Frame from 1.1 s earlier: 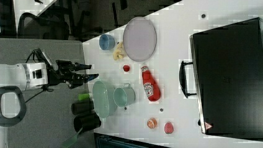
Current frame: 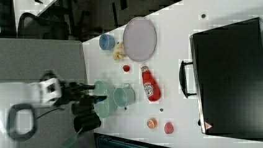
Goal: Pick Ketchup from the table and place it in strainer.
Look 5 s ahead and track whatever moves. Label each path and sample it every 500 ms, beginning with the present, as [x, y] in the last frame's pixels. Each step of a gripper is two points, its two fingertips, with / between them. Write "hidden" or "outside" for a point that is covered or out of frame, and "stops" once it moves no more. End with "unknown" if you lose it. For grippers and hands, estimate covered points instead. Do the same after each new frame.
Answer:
red ketchup bottle: [150, 84] [150, 84] [150, 84] [150, 83] [151, 81] [149, 81] [138, 84] [118, 92] [99, 99] [89, 103] [95, 102]
black robot gripper: [95, 87]/[107, 97] [115, 87]/[122, 92] [132, 87]/[135, 88] [139, 87]/[142, 88] [147, 87]/[150, 88] [152, 87]/[155, 89] [142, 91]/[144, 92] [123, 98]/[124, 99] [104, 104]/[103, 106] [90, 107]/[90, 109] [85, 101]/[90, 103]

